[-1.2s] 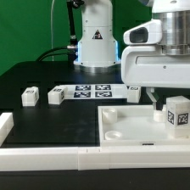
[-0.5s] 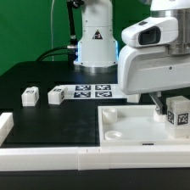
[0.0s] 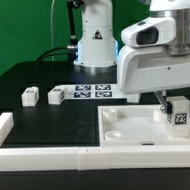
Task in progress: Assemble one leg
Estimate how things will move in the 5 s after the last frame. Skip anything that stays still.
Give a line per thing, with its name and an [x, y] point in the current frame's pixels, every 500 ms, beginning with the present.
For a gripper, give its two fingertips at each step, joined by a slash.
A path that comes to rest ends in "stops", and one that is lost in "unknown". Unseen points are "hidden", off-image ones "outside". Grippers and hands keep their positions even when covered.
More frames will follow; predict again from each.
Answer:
gripper: [172, 112]/[188, 110] [170, 111]/[187, 113] [172, 109]/[184, 115] [166, 108]/outside [165, 111]/outside [163, 114]/outside [172, 113]/[188, 111] [171, 110]/[188, 112] [173, 109]/[185, 114] [171, 107]/outside [163, 110]/outside

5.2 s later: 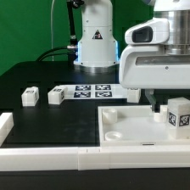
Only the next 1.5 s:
white table leg with markers: [180, 118] [178, 118] [179, 118] [166, 118]
white square tabletop: [145, 127] [145, 128] [145, 128] [135, 125]
gripper: [162, 111]/outside [162, 113]/outside [170, 112]/[187, 111] [163, 110]/[180, 113]

